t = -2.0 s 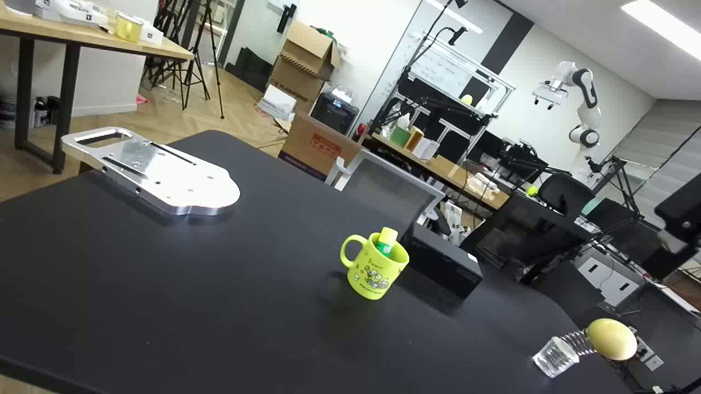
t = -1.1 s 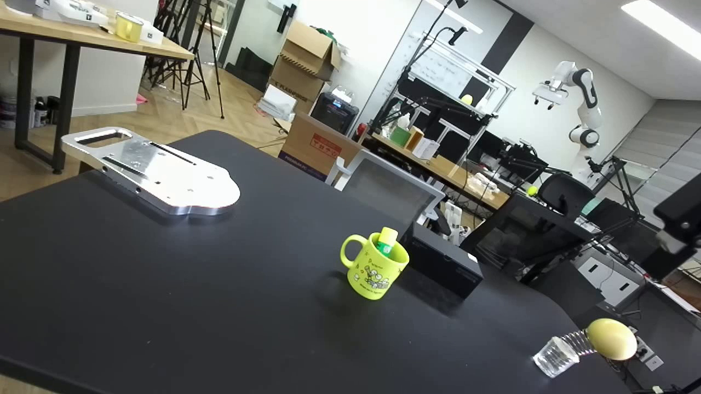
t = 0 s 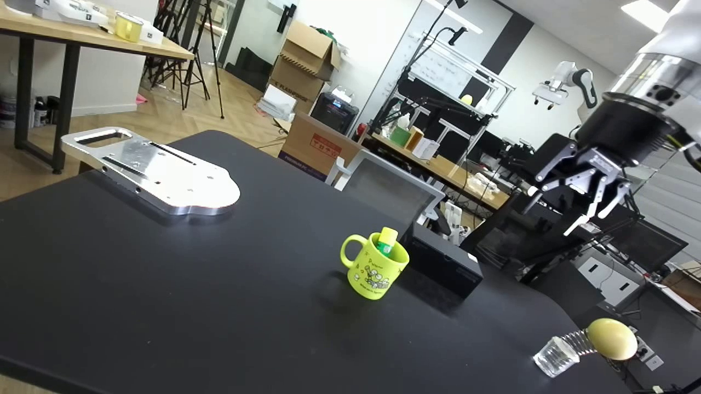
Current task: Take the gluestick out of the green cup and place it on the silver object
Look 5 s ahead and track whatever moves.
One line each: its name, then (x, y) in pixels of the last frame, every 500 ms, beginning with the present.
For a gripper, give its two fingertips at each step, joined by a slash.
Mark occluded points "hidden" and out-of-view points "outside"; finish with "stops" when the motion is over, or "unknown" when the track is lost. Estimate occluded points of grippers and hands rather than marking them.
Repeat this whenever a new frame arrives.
gripper: (558, 229)/(519, 210) (497, 210)/(464, 196) (494, 209)/(462, 195) (473, 224)/(446, 213) (441, 225)/(409, 212) (427, 226)/(387, 212) (410, 223)/(373, 205) (406, 220)/(370, 202) (406, 221)/(370, 203) (408, 226)/(372, 208) (410, 233)/(374, 217)

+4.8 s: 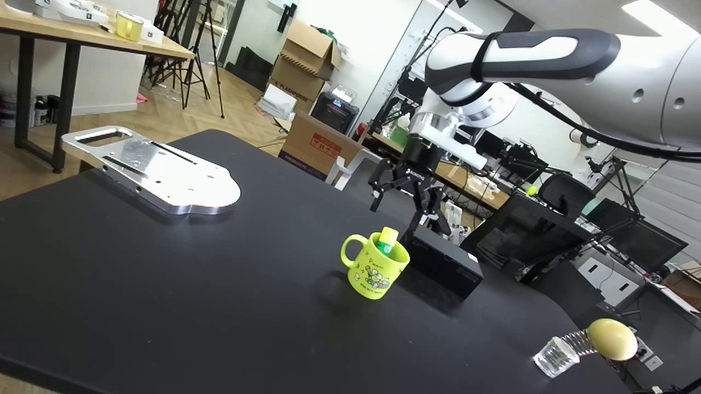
green and yellow glue stick: (380, 254) (380, 254) (381, 254) (385, 246) (387, 222) (374, 198) (360, 177) (349, 181) (346, 181) (333, 178) (303, 170)
gripper: (410, 230)/(374, 213) (408, 239)/(373, 223) (397, 242)/(380, 235) (397, 236)/(384, 230) (406, 209)/(392, 202) (408, 183)/(394, 177) (377, 161)/(364, 155) (366, 168)/(353, 161) (364, 169)/(352, 162) (354, 163)/(341, 157) (318, 152)/(304, 148)

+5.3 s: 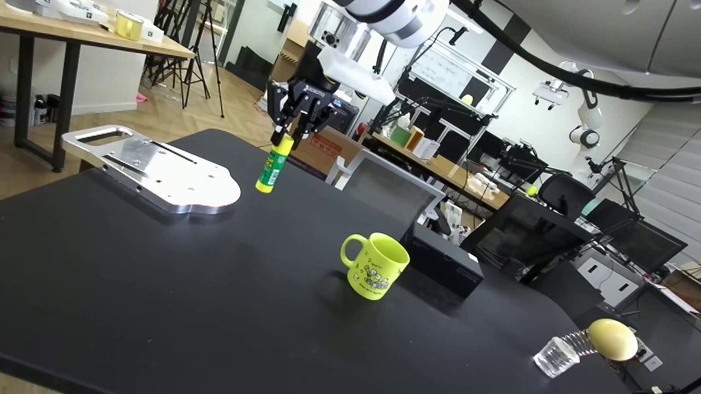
green and yellow glue stick: (275, 163) (256, 161) (247, 161) (245, 165) (245, 169) (245, 174) (244, 175) stops
gripper: (290, 146)/(276, 143) (271, 142)/(256, 139) (261, 145)/(246, 143) (261, 146)/(246, 144) (261, 150)/(246, 148) (260, 155)/(245, 153) (258, 157)/(244, 156) (257, 157)/(242, 156) (256, 157)/(241, 156) (258, 158)/(235, 157) (268, 151)/(228, 148)

